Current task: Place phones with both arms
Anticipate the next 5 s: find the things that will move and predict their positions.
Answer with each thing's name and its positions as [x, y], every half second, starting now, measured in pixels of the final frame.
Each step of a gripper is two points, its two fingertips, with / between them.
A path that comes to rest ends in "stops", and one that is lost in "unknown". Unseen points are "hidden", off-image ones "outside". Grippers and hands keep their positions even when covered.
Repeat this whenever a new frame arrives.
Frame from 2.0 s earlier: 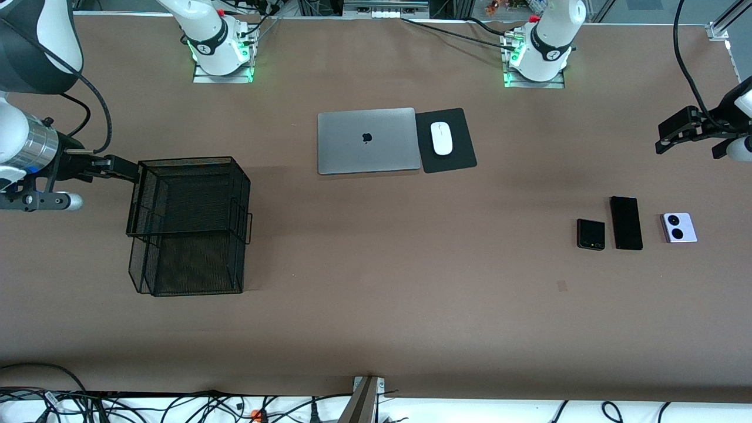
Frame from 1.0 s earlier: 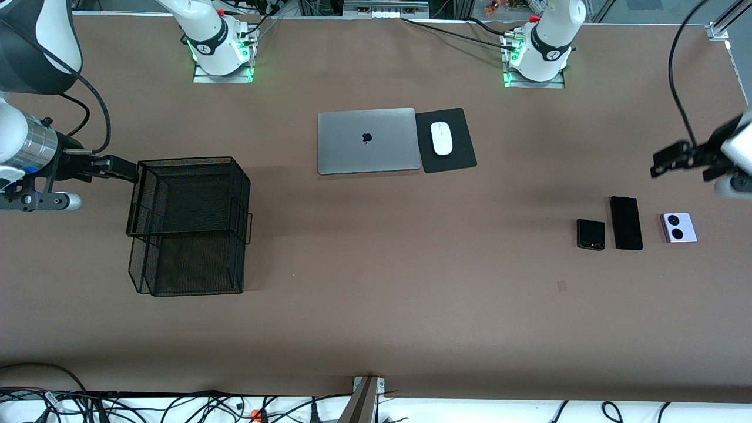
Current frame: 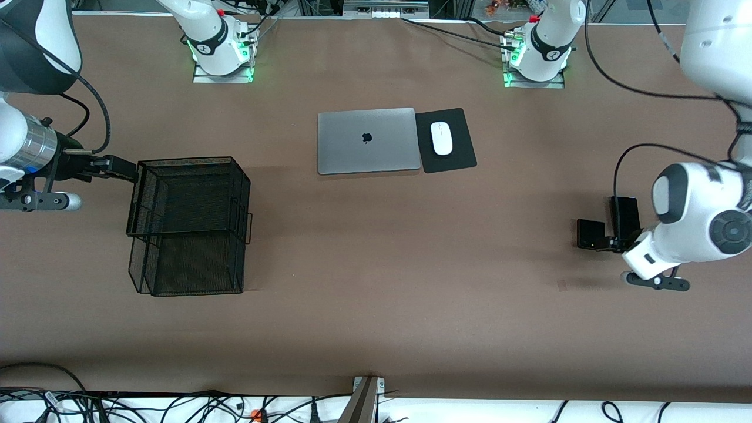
robot's left gripper: [599, 248]/[634, 253] [586, 251]/[618, 255] [574, 240]/[605, 245] [574, 233]/[605, 238] [575, 232]/[605, 238] [578, 233]/[604, 238] [578, 235]/[603, 239] [558, 243]/[585, 246] [489, 239]/[515, 240] [426, 233]/[452, 233] [372, 238]/[398, 238]

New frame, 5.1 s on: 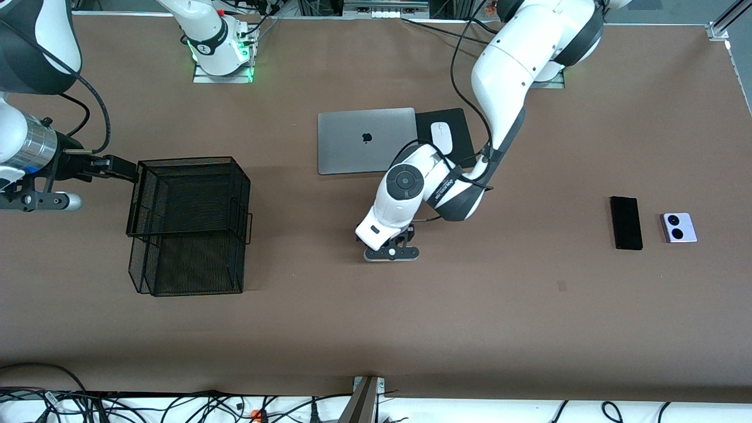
robot's left gripper: [366, 242]/[392, 242] [356, 241]/[381, 240] [354, 244]/[383, 241] [371, 249]/[402, 243] [429, 252]/[461, 250] [509, 254]/[543, 255] [549, 249]/[583, 253] [594, 227]/[629, 233] [620, 219]/[653, 225] stops
robot's right gripper: [93, 178]/[135, 179] [93, 178]/[135, 179] [93, 178]/[135, 179] [93, 178]/[135, 179] [133, 178]/[174, 177] [251, 207]/[290, 202] [333, 232]/[366, 224] [349, 239]/[379, 230] [352, 244]/[382, 234] [356, 247]/[385, 238] [357, 248]/[386, 239]

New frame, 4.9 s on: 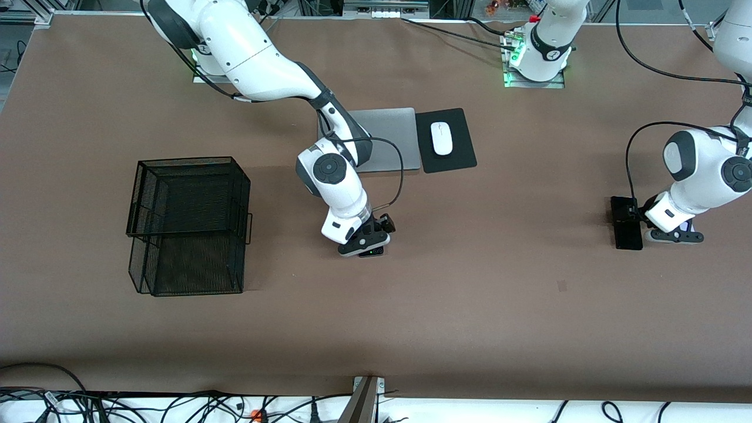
small square black folded phone: [369, 241] [369, 241] [369, 242] [367, 243] [348, 243] [270, 236] [172, 219] [157, 195] stops
long black smartphone: [626, 223] [626, 223] [626, 224] [626, 224] [628, 225] [624, 228] [588, 236] [521, 234] [454, 225] [426, 230] [399, 236]
robot's left gripper: [616, 222]/[647, 225] [612, 226]/[642, 226] [610, 226]/[639, 226] [614, 227]/[638, 227] [616, 227]/[641, 227] [613, 230]/[639, 231] [573, 239]/[599, 239] [502, 236]/[528, 235] [437, 227]/[464, 227] [388, 222]/[413, 222] [375, 239]/[400, 237]
robot's right gripper: [357, 248]/[386, 239] [354, 250]/[383, 241] [354, 249]/[383, 240] [356, 250]/[381, 242] [337, 252]/[364, 245] [246, 244]/[280, 239] [151, 221]/[187, 216] [143, 195]/[174, 193] [142, 199]/[172, 199] [144, 201]/[174, 202] [132, 204]/[168, 205]

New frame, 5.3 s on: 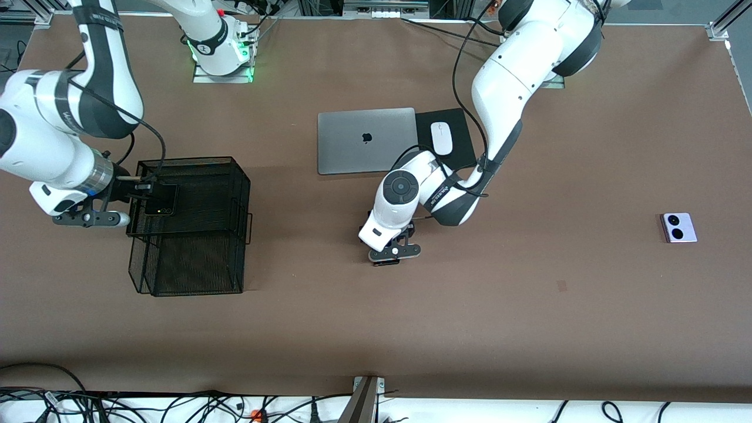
long black smartphone: [384, 239] [384, 239] [383, 240] [383, 240] [383, 240] [383, 240] [383, 240] [383, 240] [383, 240] [375, 242] [358, 244]
robot's left gripper: [370, 241]/[395, 238] [368, 242]/[398, 238] [392, 241]/[423, 235] [465, 244]/[498, 243] [558, 247]/[594, 251] [637, 248]/[674, 252] [671, 232]/[706, 234] [675, 226]/[706, 224] [664, 227]/[694, 226] stops
robot's right gripper: [130, 199]/[166, 200] [133, 199]/[170, 200] [140, 199]/[178, 198] [218, 216]/[255, 217] [331, 233]/[365, 236] [358, 243]/[389, 244] [366, 242]/[396, 241] [367, 241]/[398, 240] [368, 242]/[397, 240] [370, 243]/[395, 241] [344, 246]/[371, 244]

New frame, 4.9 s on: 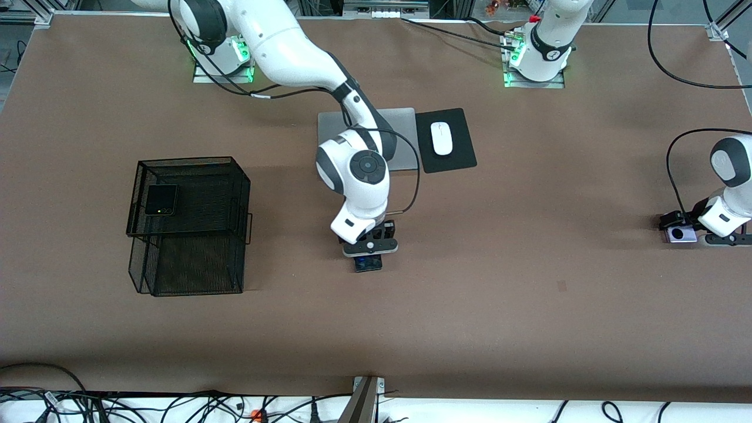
long black smartphone: [367, 243] [278, 231] [180, 216] [192, 203] [194, 201] [197, 201] stops
lavender folded phone: [679, 228] [681, 229] [683, 229] [680, 233] [656, 247] hidden hidden hidden hidden hidden [391, 234]
robot's left gripper: [663, 227]/[694, 227] [661, 229]/[692, 229] [667, 231]/[694, 231] [665, 235]/[692, 236] [641, 248]/[669, 250] [570, 252]/[598, 255] [475, 240]/[503, 241] [413, 234]/[440, 233] [392, 252]/[418, 248] [370, 243]/[396, 241] [366, 237]/[396, 236]
robot's right gripper: [351, 246]/[378, 243] [253, 239]/[286, 235] [163, 219]/[194, 216] [180, 202]/[207, 200] [182, 202]/[209, 199] [186, 204]/[213, 203] [187, 204]/[214, 203] [181, 208]/[214, 206] [161, 211]/[197, 210] [149, 219]/[186, 219] [148, 218]/[186, 218]

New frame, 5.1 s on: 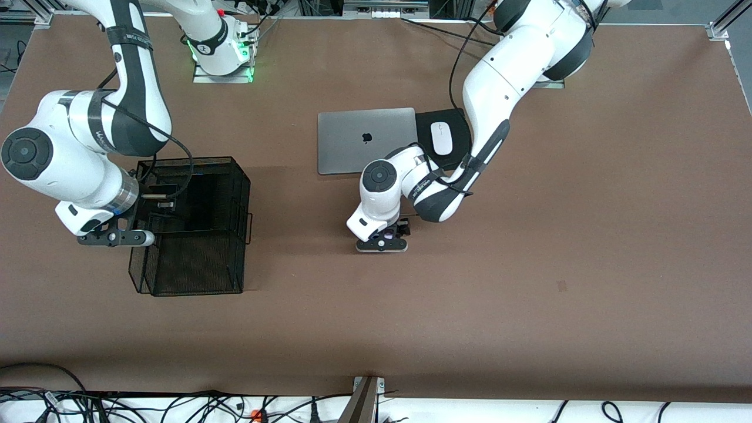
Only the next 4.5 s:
robot's left gripper: [367, 236]/[397, 236] [382, 233]/[413, 231] [446, 244]/[479, 244] [542, 256]/[578, 259] [605, 251]/[647, 249] [644, 218]/[689, 212] [666, 200]/[715, 195] [667, 189]/[717, 184] [660, 161]/[714, 161] [641, 160]/[690, 163]
robot's right gripper: [148, 218]/[186, 218] [150, 216]/[187, 219] [174, 217]/[211, 220] [288, 215]/[323, 225] [352, 229]/[385, 234] [368, 242]/[399, 244] [377, 240]/[408, 239] stops

